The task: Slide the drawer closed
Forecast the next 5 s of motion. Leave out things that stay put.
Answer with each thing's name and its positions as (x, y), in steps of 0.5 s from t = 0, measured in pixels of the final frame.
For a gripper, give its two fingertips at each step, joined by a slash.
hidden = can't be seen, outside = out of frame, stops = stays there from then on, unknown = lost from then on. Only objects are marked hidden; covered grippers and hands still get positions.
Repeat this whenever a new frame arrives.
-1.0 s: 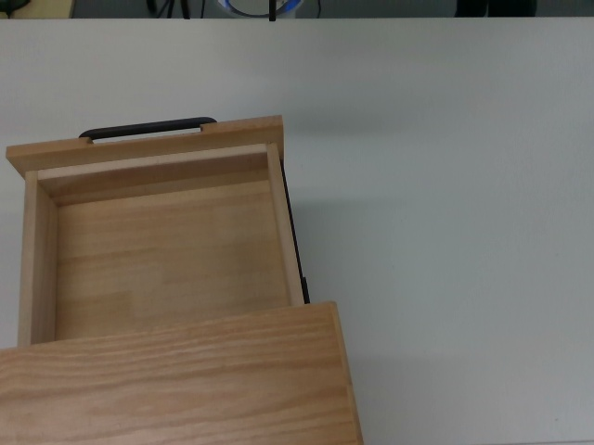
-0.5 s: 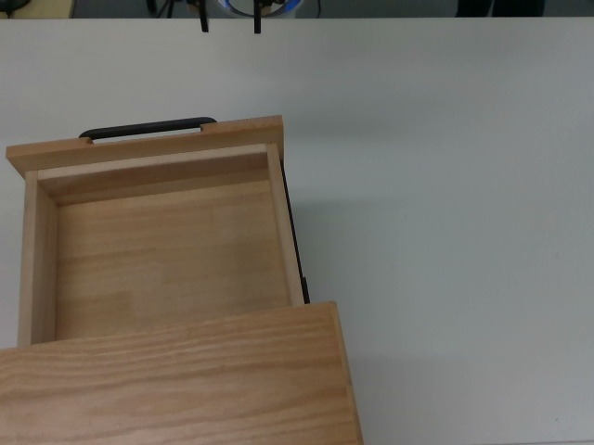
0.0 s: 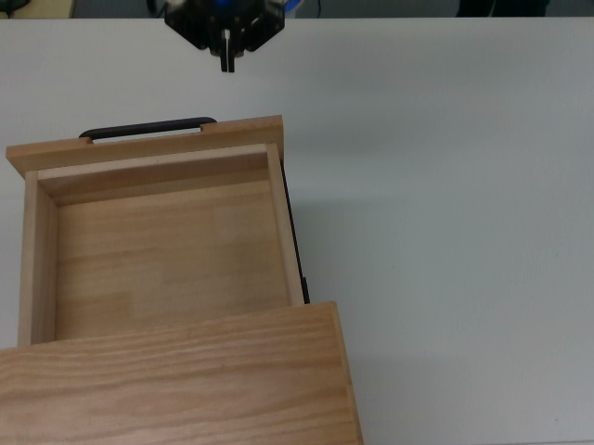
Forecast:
wooden drawer with black handle: (160, 235) (160, 240) (162, 306) (168, 411) (170, 431) stops
gripper: (227, 70)/(232, 70) (222, 130)/(222, 130) (225, 183)/(225, 183) (234, 285)/(235, 285) (242, 315)/(243, 315) (230, 249)/(231, 249) (237, 57)/(238, 57) (220, 14)/(245, 16) outside/(265, 5) outside outside

